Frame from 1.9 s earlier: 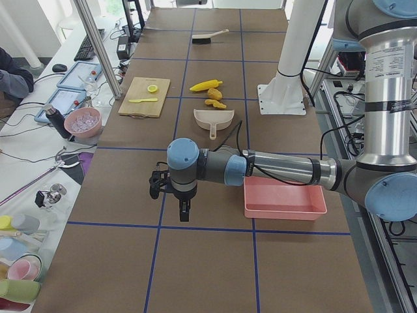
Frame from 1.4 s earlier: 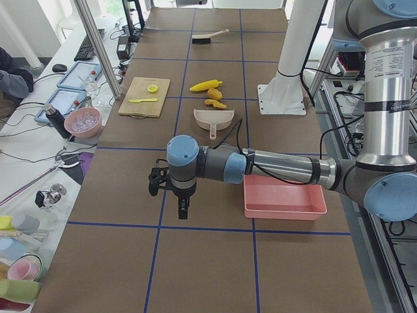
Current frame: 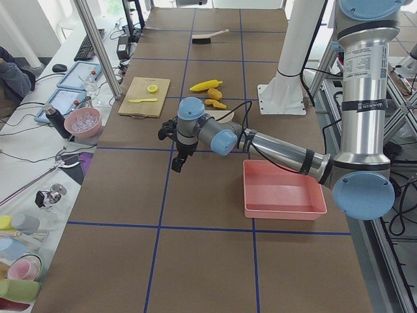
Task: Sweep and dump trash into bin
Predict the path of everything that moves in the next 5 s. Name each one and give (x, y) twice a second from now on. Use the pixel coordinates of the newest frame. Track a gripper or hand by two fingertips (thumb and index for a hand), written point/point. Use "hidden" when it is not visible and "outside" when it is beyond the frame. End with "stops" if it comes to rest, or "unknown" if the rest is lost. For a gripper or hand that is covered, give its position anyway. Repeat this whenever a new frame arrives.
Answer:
robot's left gripper: (179, 169)/(191, 154) (188, 154)/(201, 141) (200, 135)/(217, 128) (196, 126)/(213, 124) (191, 127)/(209, 131) (193, 130)/(211, 131) (202, 129)/(219, 129) stops
robot's right gripper: (201, 6)/(202, 1) (206, 7)/(207, 3) (212, 13)/(213, 10) (219, 29)/(219, 25) (223, 37)/(223, 32) (226, 41)/(224, 36) (229, 39)/(227, 34) (227, 38)/(226, 33) (222, 36)/(220, 30) stops

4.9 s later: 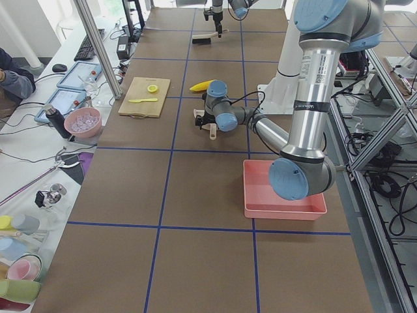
hand brush with black bristles: (207, 37) (207, 37) (206, 36) (201, 34) (196, 34) (195, 41) (205, 55) (213, 65) (219, 73) (217, 79) (215, 85)
robot's left gripper: (201, 128)/(217, 128) (203, 130)/(220, 130) (204, 132)/(220, 131) (204, 133)/(220, 133) stops
robot's right gripper: (220, 38)/(217, 32) (221, 39)/(219, 34) (223, 37)/(222, 34) (222, 35)/(222, 34) (212, 30)/(211, 29) (212, 39)/(211, 38) (222, 53)/(221, 51) (235, 66)/(234, 64) (238, 73)/(237, 71) (235, 80)/(234, 78) (235, 88)/(235, 86)

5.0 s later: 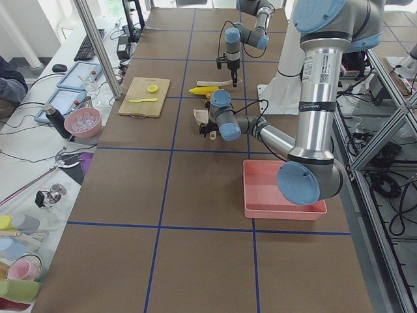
hand brush with black bristles: (215, 85) (216, 88) (215, 92) (215, 98) (216, 105) (219, 106) (221, 104) (222, 101) (222, 97) (212, 89) (211, 83)
yellow corn cob: (205, 90) (205, 94) (204, 100) (203, 106) (202, 112) stops
brown potato: (212, 96) (212, 100) hidden hidden (205, 119) stops
robot's right gripper: (235, 88)/(235, 86) (235, 94)/(235, 92) (236, 96)/(235, 94) (235, 103)/(235, 101) (237, 108)/(237, 106) (240, 109)/(240, 107) (242, 108)/(242, 106) (244, 105)/(244, 103) (244, 98)/(244, 97) (235, 91)/(235, 89) (232, 84)/(232, 82)

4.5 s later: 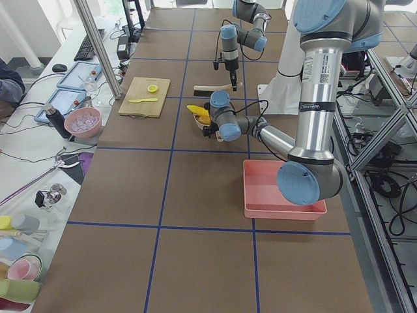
hand brush with black bristles: (212, 89) (211, 83) (209, 77) (208, 70) (206, 64) (205, 62) (204, 61) (203, 61) (203, 61) (202, 61) (199, 57)
person's hand: outside outside outside outside (57, 90)/(56, 96) (60, 93)/(62, 98) (64, 97)/(70, 102) (63, 96)/(69, 101) (61, 94)/(67, 98) (59, 91)/(64, 96) outside
robot's right gripper: (235, 92)/(235, 90) (232, 84)/(232, 82) (231, 75)/(231, 73) (230, 67)/(229, 64) (228, 64)/(227, 62) (225, 62)/(224, 60) (224, 62)/(223, 60) (225, 63)/(224, 60) (225, 63)/(224, 60) (224, 62)/(223, 59) (222, 60)/(221, 58)

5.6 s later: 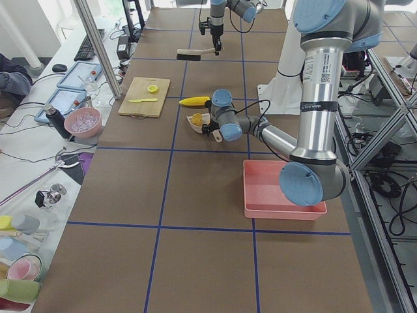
hand brush with black bristles: (195, 53) (201, 58) (206, 63) (206, 72) (206, 81) (205, 90) (206, 96) (210, 100) (212, 102) stops
yellow corn cob: (195, 101) (195, 102) (195, 102) (195, 102) (195, 102) (195, 102) (196, 105) (196, 109) (197, 113) (197, 114) (198, 116)
robot's left gripper: (209, 135)/(223, 132) (210, 135)/(221, 133) (214, 135)/(217, 135) stops
robot's right gripper: (217, 56)/(216, 54) (218, 56)/(217, 54) (227, 60)/(226, 57) (227, 67)/(226, 65) (227, 78)/(226, 75) (224, 88)/(223, 86) (228, 94)/(228, 91) (232, 97)/(231, 94) (235, 99)/(234, 97) (238, 100)/(237, 98) (239, 99)/(237, 98)

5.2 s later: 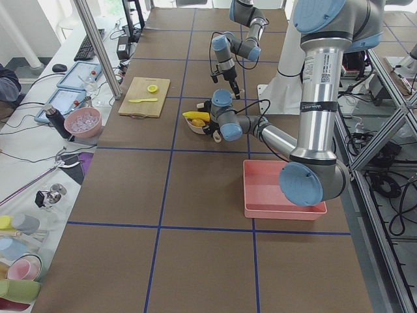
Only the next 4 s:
hand brush with black bristles: (216, 104) (213, 100) (210, 94) (204, 73) (197, 52) (195, 36) (200, 31) (202, 32) (205, 34)
beige dustpan: (205, 123) (205, 122) (204, 120) (203, 119) (202, 117) (202, 119) (205, 125) (210, 131) (216, 138)
yellow corn cob: (199, 116) (198, 114) (198, 113) (196, 111) (195, 110) (194, 112) (196, 118) (201, 126) (206, 133)
brown potato: (198, 123) (198, 121) (197, 119) (196, 119) (195, 119) (195, 122) (198, 129) (203, 137) (209, 146)
ginger root: hidden hidden hidden hidden hidden (212, 118) (215, 125) (221, 132) (227, 139)
robot's left gripper: (214, 135)/(214, 135) (214, 133)/(214, 133) (214, 130)/(214, 130) (214, 129)/(214, 129) (217, 132)/(217, 132) (219, 132)/(219, 132) (225, 140)/(225, 140) (233, 147)/(233, 147) (239, 156)/(239, 156)
robot's right gripper: (238, 99)/(237, 97) (233, 96)/(232, 94) (233, 92)/(232, 90) (231, 77)/(230, 75) (216, 53)/(216, 51) (213, 37)/(212, 35) (219, 30)/(219, 28) (221, 32)/(221, 30) (222, 34)/(221, 32)

